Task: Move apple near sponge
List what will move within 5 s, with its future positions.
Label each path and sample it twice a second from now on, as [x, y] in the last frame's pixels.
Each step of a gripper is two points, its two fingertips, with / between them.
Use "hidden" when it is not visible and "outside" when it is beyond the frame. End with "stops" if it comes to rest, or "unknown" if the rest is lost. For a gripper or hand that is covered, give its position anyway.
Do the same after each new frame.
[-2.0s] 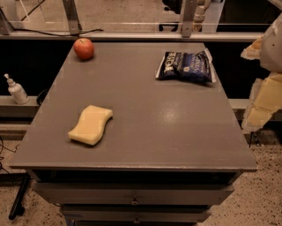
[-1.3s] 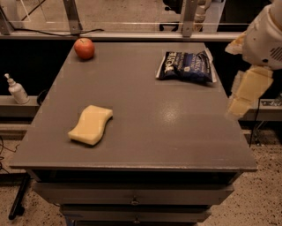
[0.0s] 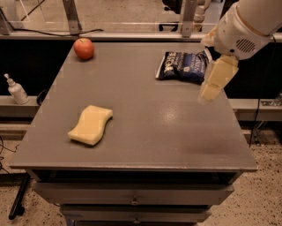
robot gripper with yellow fingers: [203, 101]/[202, 42] [180, 92]/[185, 36] [158, 83]/[168, 31] [136, 77]/[150, 33] [114, 70]/[132, 34] [97, 66]/[117, 36] [89, 66]/[110, 38] [80, 66]/[101, 41] [74, 67]/[94, 44] [70, 66]/[89, 45] [68, 62]/[84, 43]

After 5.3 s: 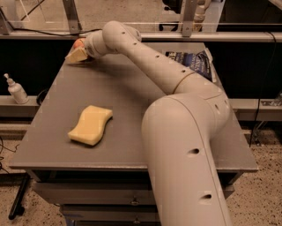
red apple: [84, 49] [87, 45] [90, 41] [97, 38] [111, 39] [125, 58] [129, 65] [131, 68] [137, 75] [136, 88] [135, 98]
robot gripper with yellow fingers: [67, 59]/[80, 42] [70, 52]/[83, 38] [73, 45]/[85, 33] [79, 40]/[91, 30] [89, 38]/[104, 28] [103, 57]/[118, 47] [107, 64]/[122, 54] [109, 67]/[124, 57] [115, 74]/[131, 64] [116, 88]/[131, 77] [116, 98]/[131, 86]

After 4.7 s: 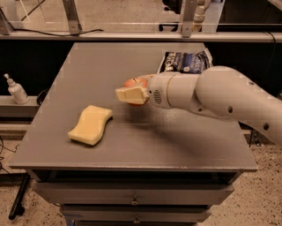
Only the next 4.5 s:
red apple: [136, 92] [134, 100] [132, 104] [131, 105] [130, 102] [123, 108] stops
robot gripper with yellow fingers: [116, 93]/[131, 81] [115, 101]/[130, 89] [115, 107]/[130, 94] [115, 108]/[130, 94] [113, 110]/[130, 94] [103, 120]/[134, 93] [97, 127]/[133, 89] [107, 112]/[142, 71] [122, 90]/[158, 47] [133, 73]/[170, 30]

